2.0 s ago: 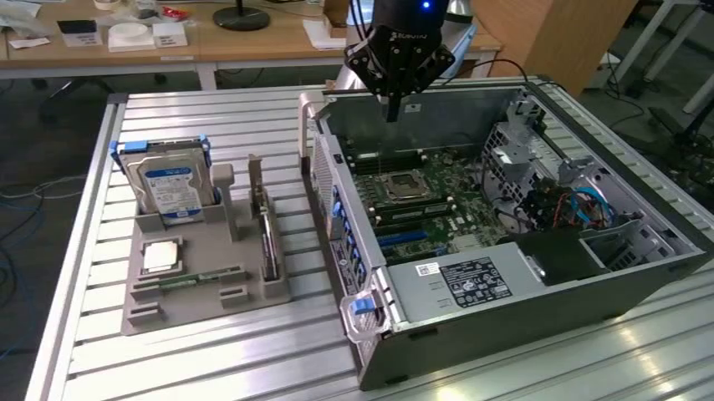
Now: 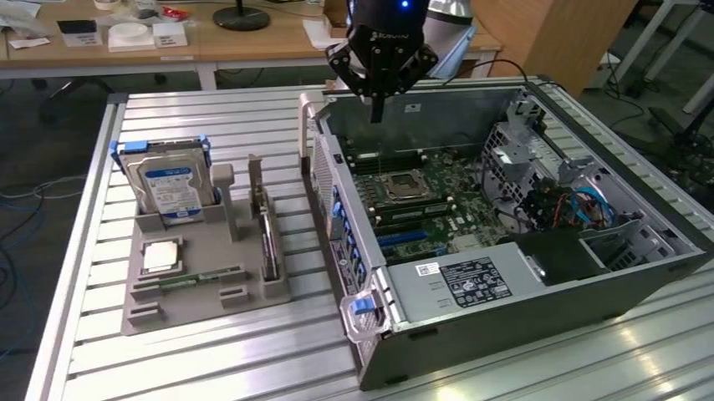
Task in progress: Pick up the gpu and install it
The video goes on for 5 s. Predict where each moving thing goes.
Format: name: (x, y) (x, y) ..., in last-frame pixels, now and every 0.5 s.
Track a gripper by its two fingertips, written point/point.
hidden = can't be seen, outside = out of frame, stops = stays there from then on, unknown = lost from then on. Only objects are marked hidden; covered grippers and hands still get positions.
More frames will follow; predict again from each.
gripper: (374, 118)/(374, 118) (368, 118)/(368, 118) (359, 119)/(359, 119) (349, 119)/(349, 119) (339, 120)/(339, 120) (329, 121)/(328, 121) (316, 123)/(316, 123) (303, 124)/(303, 124) (290, 125)/(290, 125) (277, 126)/(276, 126) (266, 127)/(265, 127)

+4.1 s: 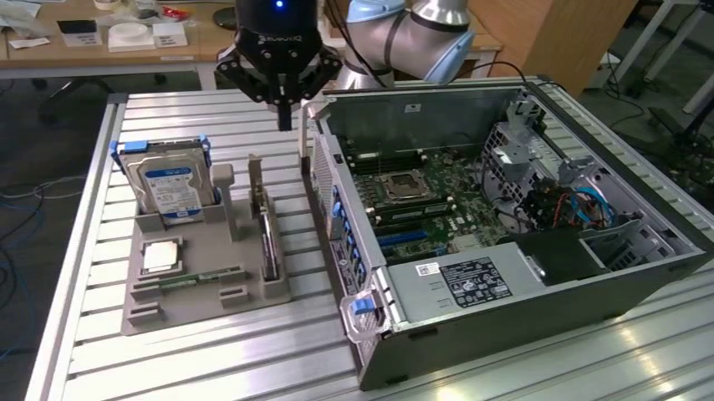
gripper: (287, 125)/(287, 125) (274, 126)/(274, 126) (264, 127)/(264, 127) (258, 128)/(257, 128) (258, 128)/(257, 128) (258, 130)/(257, 130) (258, 135)/(257, 135) (258, 141)/(257, 141) (259, 148)/(258, 148) (259, 154)/(259, 154) (260, 158)/(259, 158)

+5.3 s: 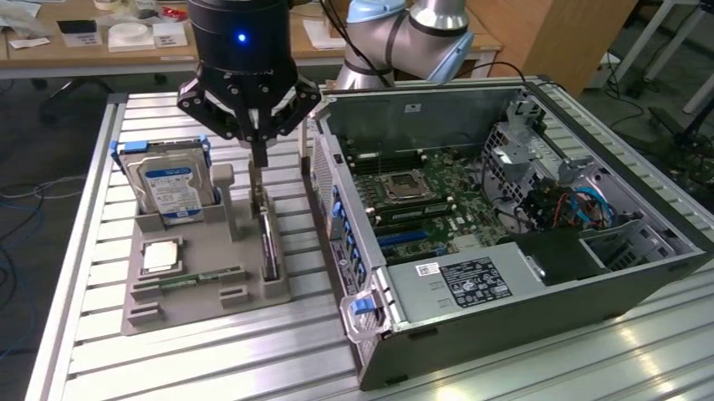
gripper: (260, 160)/(260, 160) (260, 162)/(260, 162) (260, 162)/(259, 162) (259, 163)/(259, 163) (259, 162)/(259, 163) (260, 163)/(259, 163) (268, 162)/(250, 163) (274, 161)/(244, 163) stops

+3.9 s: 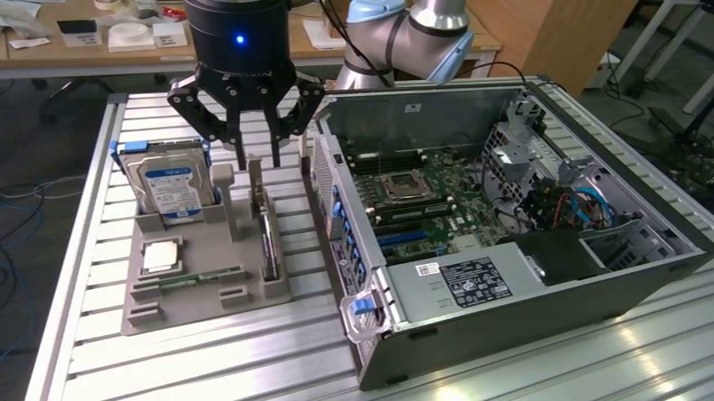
gripper: (274, 161)/(244, 163) (274, 161)/(244, 163) (274, 161)/(244, 163) (274, 164)/(244, 166) (275, 168)/(245, 171) (275, 169)/(245, 171) (275, 169)/(245, 171) (275, 169)/(245, 172) (275, 173)/(246, 176) (275, 178)/(246, 181) (276, 184)/(247, 187)

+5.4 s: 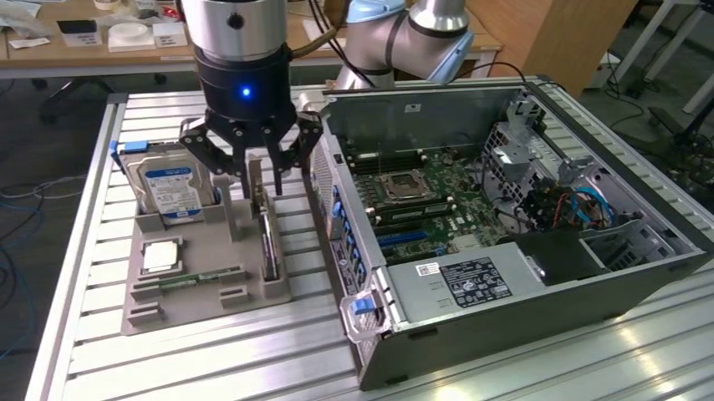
gripper: (276, 188)/(248, 191) (277, 194)/(249, 197) (277, 199)/(250, 202) (277, 204)/(250, 207) (278, 205)/(251, 208) (278, 205)/(251, 208) (278, 206)/(251, 209) (278, 210)/(251, 213) stops

